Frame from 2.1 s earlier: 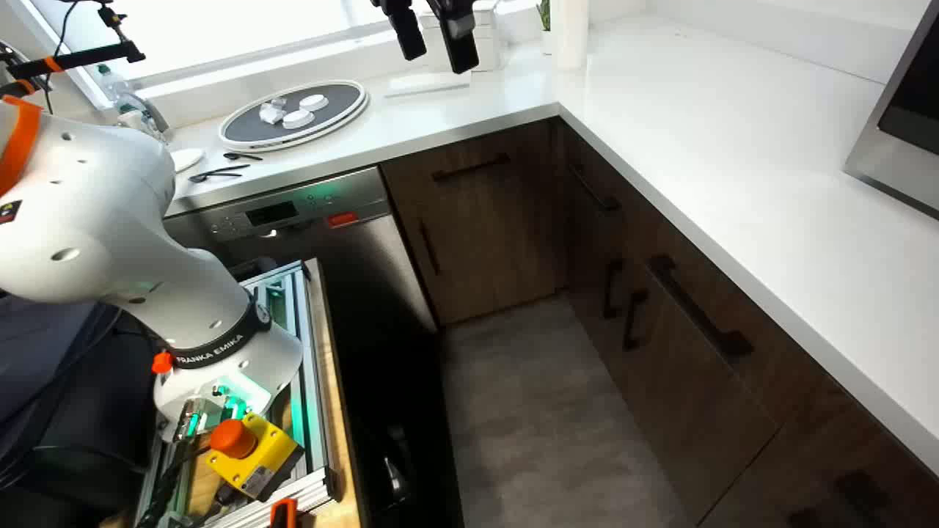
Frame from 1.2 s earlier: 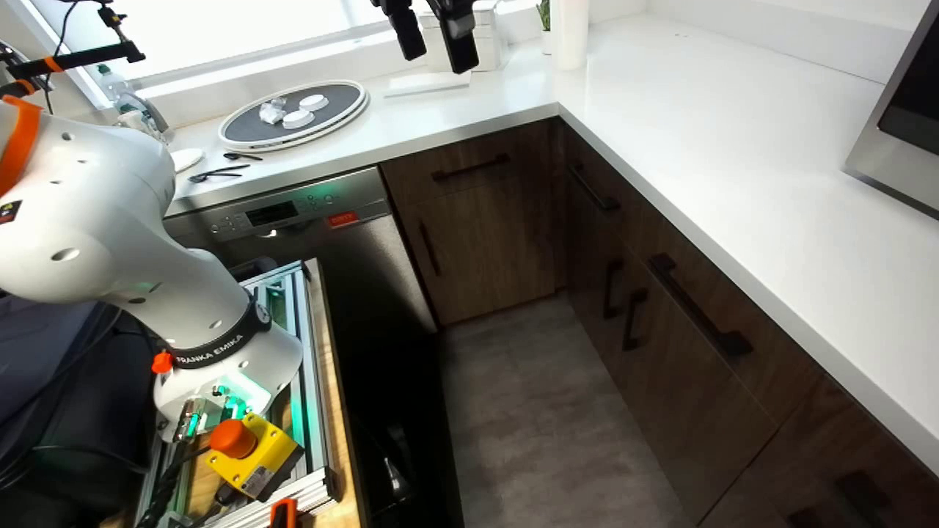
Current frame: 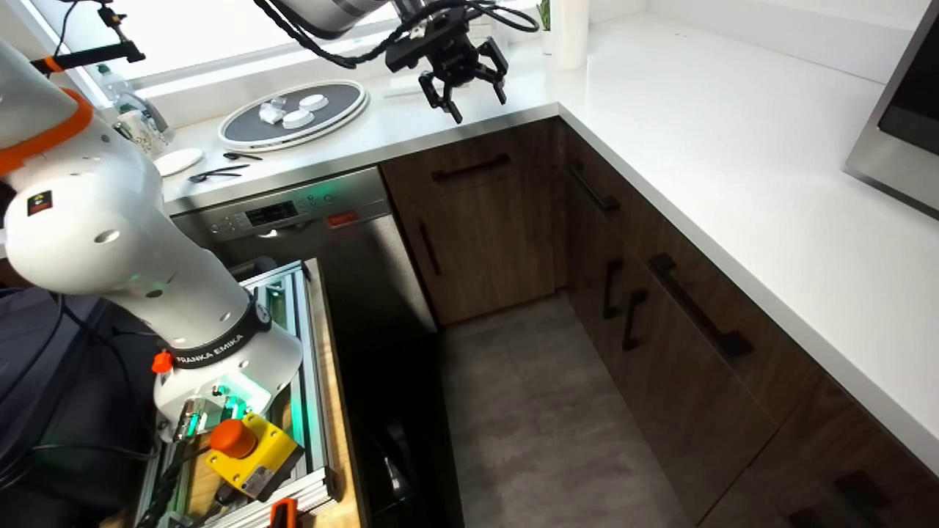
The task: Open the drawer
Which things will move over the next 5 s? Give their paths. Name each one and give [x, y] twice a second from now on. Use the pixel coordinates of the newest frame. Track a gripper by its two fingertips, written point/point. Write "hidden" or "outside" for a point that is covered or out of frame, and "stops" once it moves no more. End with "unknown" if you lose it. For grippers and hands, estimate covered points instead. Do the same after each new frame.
gripper: [503, 101]/[463, 120] [513, 115]/[474, 133] [517, 123]/[477, 140] [535, 146]/[499, 163] [560, 162]/[526, 179] [572, 168]/[539, 186] [583, 169]/[551, 189] [583, 177]/[552, 197] [583, 182]/[553, 202] [551, 187]/[520, 202] [551, 185]/[520, 200]

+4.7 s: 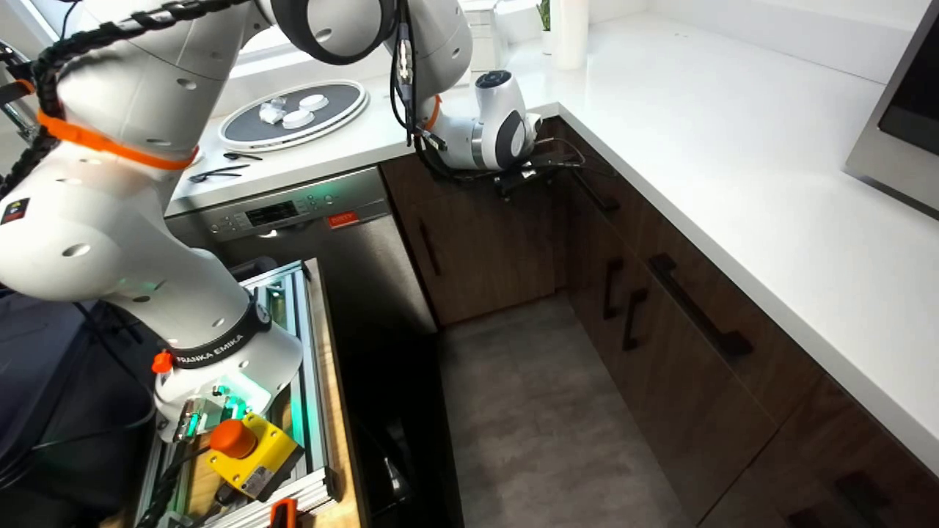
gripper: [545, 189]/[514, 203] [555, 178]/[523, 193] [556, 175]/[524, 191] [558, 175]/[526, 191] [577, 179]/[545, 199] [583, 177]/[553, 200] [591, 177]/[563, 202] [596, 183]/[569, 208] [591, 190]/[564, 214] [581, 192]/[553, 214] [569, 192]/[540, 214]

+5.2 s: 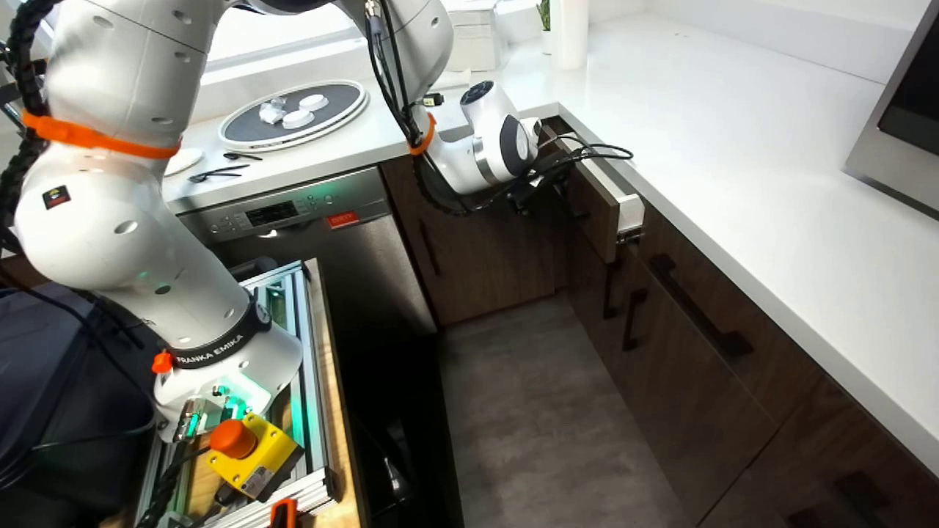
brown drawer with white interior: [590, 192] [580, 194] [579, 194] [578, 194] [578, 194] [578, 194] [578, 194] [578, 194] [574, 195] [561, 196] [548, 198]
gripper: [562, 192]/[533, 214] [541, 196]/[511, 217] [538, 167]/[508, 192] [516, 160]/[479, 175] [562, 137]/[522, 139] [581, 141]/[564, 138] [583, 168]/[583, 168] [577, 181]/[576, 181] [559, 178]/[559, 178] [529, 180]/[529, 180] [494, 190]/[493, 190]

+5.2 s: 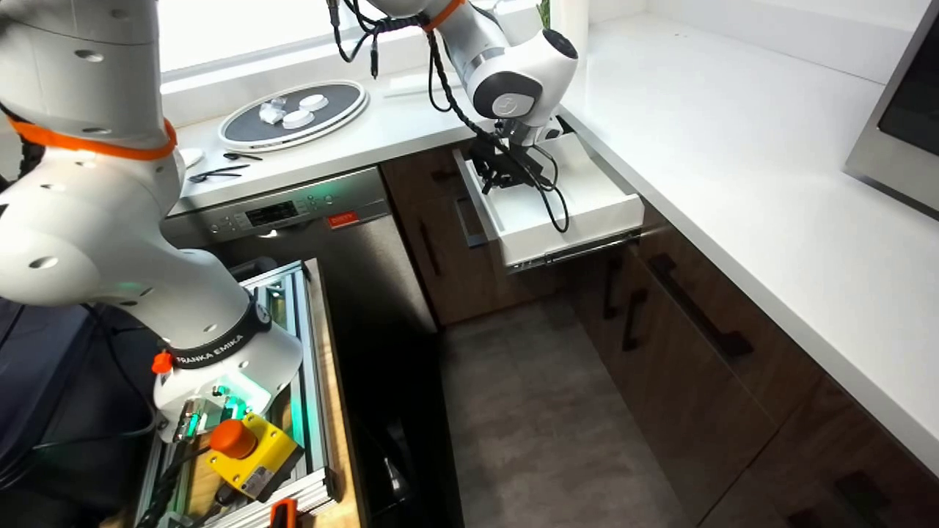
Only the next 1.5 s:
gripper: [486, 192]/[486, 192] [536, 188]/[520, 184] [584, 129]/[543, 131] [584, 109]/[542, 112]

